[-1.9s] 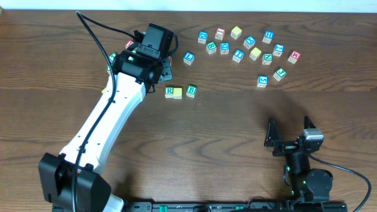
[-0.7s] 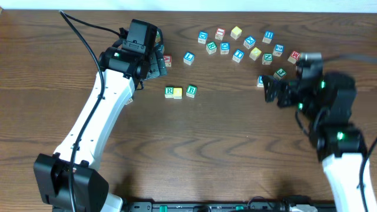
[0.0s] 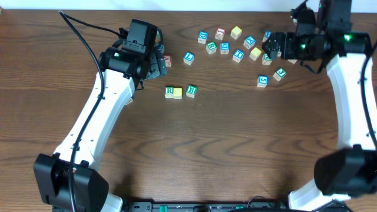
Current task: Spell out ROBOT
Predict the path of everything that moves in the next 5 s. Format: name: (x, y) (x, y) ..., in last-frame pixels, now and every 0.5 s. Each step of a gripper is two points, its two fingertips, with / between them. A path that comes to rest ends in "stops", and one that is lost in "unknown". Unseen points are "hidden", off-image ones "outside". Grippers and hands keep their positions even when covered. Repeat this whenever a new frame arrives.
robot's right gripper: (265, 46)/(292, 47) (252, 43)/(275, 44) (256, 35)/(275, 38) (256, 42)/(267, 48) (257, 48)/(266, 54) (254, 43)/(265, 50) (253, 45)/(266, 51) (244, 45)/(259, 49) (245, 45)/(260, 50) (246, 47)/(259, 52) (246, 49)/(259, 54)

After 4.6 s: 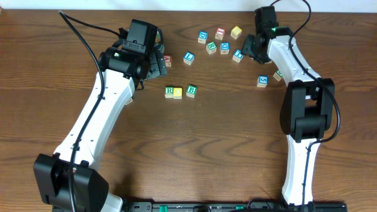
yellow O block: (255, 54) (255, 54) (254, 54) (251, 56) (235, 66) (219, 76) (209, 84) (203, 92) (200, 95) stops
robot's right gripper: (246, 50)/(259, 54) (247, 48)/(259, 53) (251, 48)/(260, 52) (253, 50)/(258, 51) (250, 46)/(255, 47) (216, 72)/(222, 72) (203, 83)/(208, 83) (198, 86)/(206, 86) (201, 79)/(211, 80) (226, 52)/(238, 54) (227, 55)/(239, 59)

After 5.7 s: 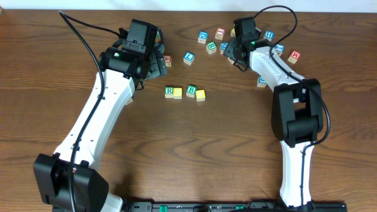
blue T block: (234, 57) hidden (232, 68) (219, 82) (215, 87) stops
robot's left gripper: (133, 65)/(162, 59) (133, 65)/(162, 59) (133, 65)/(162, 59) (133, 65)/(162, 59) (133, 65)/(162, 59) (133, 65)/(162, 59) (133, 65)/(162, 59) (137, 68)/(159, 64) (151, 75)/(152, 74) (153, 81)/(154, 81) (158, 85)/(159, 84)
robot's right gripper: (230, 49)/(241, 55) (232, 53)/(237, 56) (229, 65)/(234, 67) (212, 82)/(217, 81) (209, 87)/(219, 85) (209, 87)/(220, 85) (210, 76)/(221, 75) (208, 75)/(220, 75) (211, 79)/(220, 79) (227, 79)/(236, 80) (227, 85)/(235, 86)

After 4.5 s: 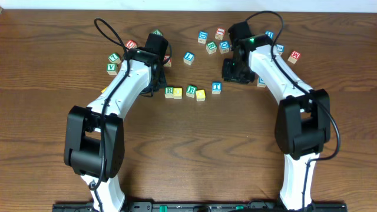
robot's left gripper: (153, 81)/(154, 81) (158, 85)/(159, 84) (160, 86)/(161, 86) (164, 86)/(165, 86) (165, 86)/(166, 86) (171, 86)/(172, 86) (175, 82)/(176, 82) (161, 78)/(162, 78) (168, 83)/(169, 83) (170, 84)/(171, 84) (172, 84)/(173, 84)
robot's right gripper: (227, 79)/(236, 80) (227, 85)/(235, 86) (227, 85)/(235, 86) (227, 90)/(236, 91) (224, 89)/(233, 90) (223, 89)/(232, 90) (223, 89)/(233, 90) (222, 89)/(233, 89) (222, 88)/(233, 89) (217, 90)/(228, 90) (216, 89)/(229, 89)

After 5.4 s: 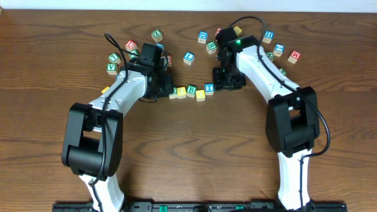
robot's left gripper: (172, 84)/(173, 84) (172, 84)/(173, 84) (172, 84)/(173, 84) (172, 84)/(173, 84) (172, 84)/(173, 84) (168, 77)/(169, 77) (163, 76)/(164, 76) stops
robot's right gripper: (217, 89)/(227, 89) (209, 95)/(209, 95) (201, 98)/(201, 98) (200, 96)/(200, 96) (199, 93)/(199, 93) (199, 92)/(199, 92) (197, 89)/(198, 89) (195, 87)/(197, 86) (195, 85)/(197, 84) (217, 79)/(218, 79) (219, 86)/(219, 86)

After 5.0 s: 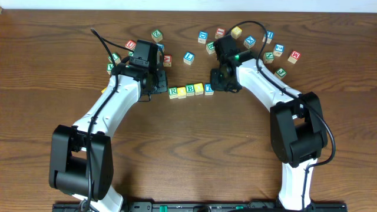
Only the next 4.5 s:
green R block: (173, 93) (173, 93) (172, 93) (171, 93) (174, 94) (178, 94) (182, 95) stops
yellow O block: (181, 92) (181, 92) (181, 92) (179, 93) (182, 93) (186, 94) (191, 94) stops
green B block: (190, 90) (190, 90) (189, 90) (187, 90) (190, 90) (194, 90) (198, 91) stops
yellow O block: (199, 89) (199, 89) (197, 89) (195, 89) (198, 89) (202, 89) (207, 89) stops
robot's left gripper: (163, 78)/(164, 78) (163, 78)/(164, 78) (163, 78)/(164, 78) (159, 85)/(160, 85) (164, 87)/(164, 87) (170, 83)/(171, 83) (179, 84)/(180, 84) stops
robot's right gripper: (219, 86)/(219, 86) (213, 85)/(214, 85) (212, 85)/(213, 85) (209, 85)/(216, 85) (209, 84)/(221, 84) (210, 83)/(223, 84) (211, 84)/(223, 84) (211, 84)/(224, 85) (225, 82)/(234, 83) (224, 89)/(231, 89)

